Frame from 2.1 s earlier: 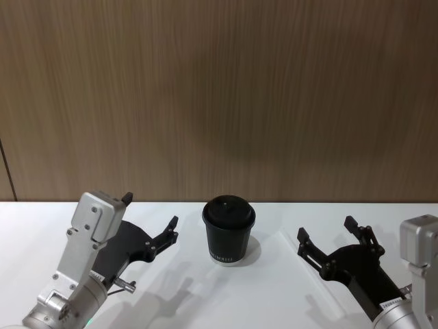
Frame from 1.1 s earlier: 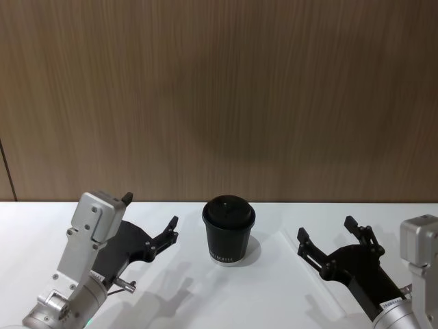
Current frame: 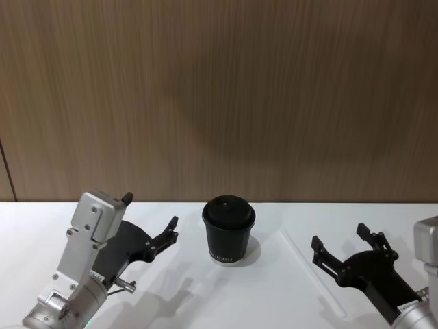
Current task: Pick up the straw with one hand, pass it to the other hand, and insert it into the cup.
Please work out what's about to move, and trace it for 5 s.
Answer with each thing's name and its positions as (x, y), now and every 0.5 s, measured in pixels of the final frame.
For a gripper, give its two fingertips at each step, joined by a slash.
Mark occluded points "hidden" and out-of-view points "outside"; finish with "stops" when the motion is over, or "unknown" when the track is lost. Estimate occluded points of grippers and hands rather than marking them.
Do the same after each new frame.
white straw: (313, 273) (313, 273) (313, 273) (313, 273) (313, 273) (313, 273) (311, 273) (306, 272) (305, 270) (314, 260) (322, 234)
robot's right gripper: (316, 239)/(361, 225) (320, 261)/(360, 243) (320, 283)/(358, 262) (318, 300)/(355, 280) (318, 308)/(354, 288) (315, 311)/(351, 292) (315, 310)/(347, 294) (323, 306)/(338, 299) (332, 305)/(333, 304) (343, 297)/(344, 296) (354, 264)/(356, 264)

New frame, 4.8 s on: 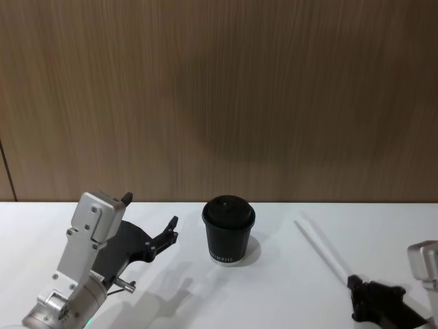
white straw: (326, 249) (316, 210) (298, 180) (274, 158) (262, 143) (258, 139) stops
robot's left gripper: (131, 194)/(174, 218) (131, 194)/(174, 218) (131, 194)/(174, 218) (131, 194)/(174, 218) (133, 193)/(177, 217) (145, 180)/(187, 207) (160, 156)/(201, 183) (200, 132)/(237, 159) (222, 120)/(258, 145) (232, 115)/(268, 136) (242, 116)/(269, 131)
robot's right gripper: (352, 278)/(353, 277) (353, 245)/(355, 245) (343, 222)/(344, 221) (329, 205)/(330, 204) (323, 195)/(324, 194) (322, 193)/(323, 192) stops

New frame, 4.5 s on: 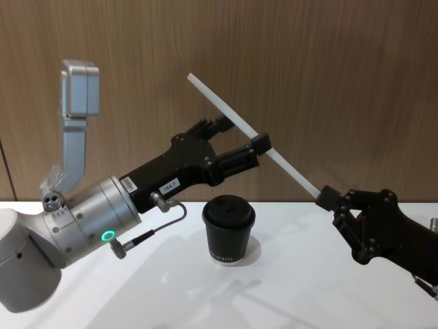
white straw: (257, 138) (257, 137) (258, 137) (258, 137) (256, 137) (255, 137) (253, 136) (244, 135) (226, 142) (203, 152) (201, 149)
robot's left gripper: (232, 115)/(268, 136) (242, 116)/(269, 131) (250, 120)/(260, 126) (251, 122)/(257, 125) (252, 123)/(254, 125) (251, 123)/(252, 124) (251, 124)/(252, 124) (243, 125)/(244, 126) (228, 134)/(230, 135) (204, 144)/(206, 145) (199, 141)/(200, 142)
robot's right gripper: (322, 192)/(323, 191) (322, 192)/(323, 191) (322, 192)/(323, 191) (322, 192)/(323, 191) (322, 192)/(323, 191) (322, 192)/(323, 190) (313, 199)/(324, 179) (307, 211)/(330, 169) stops

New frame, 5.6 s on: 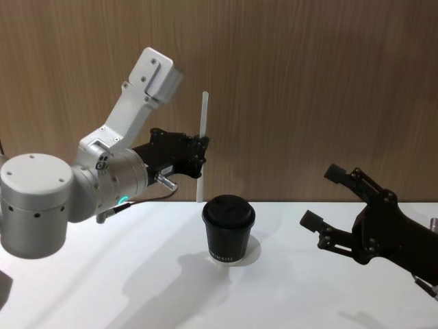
white straw: (203, 147) (209, 149) (214, 145) (218, 146) (222, 146) (224, 149) (225, 151) (225, 161) (224, 183) (224, 196) (224, 196)
robot's left gripper: (204, 138)/(205, 139) (211, 140)/(212, 141) (216, 136)/(218, 137) (222, 136)/(223, 137) (223, 137)/(225, 138) (226, 140)/(227, 141) (227, 142)/(228, 143) (225, 140)/(235, 147) (217, 135)/(244, 154) (203, 137)/(240, 163) (195, 137)/(234, 165)
robot's right gripper: (306, 213)/(331, 168) (306, 213)/(331, 168) (306, 213)/(331, 168) (306, 213)/(331, 168) (306, 213)/(331, 168) (306, 213)/(331, 168) (306, 213)/(331, 168) (306, 213)/(331, 168) (306, 212)/(331, 167) (307, 171)/(339, 137) (303, 139)/(342, 120)

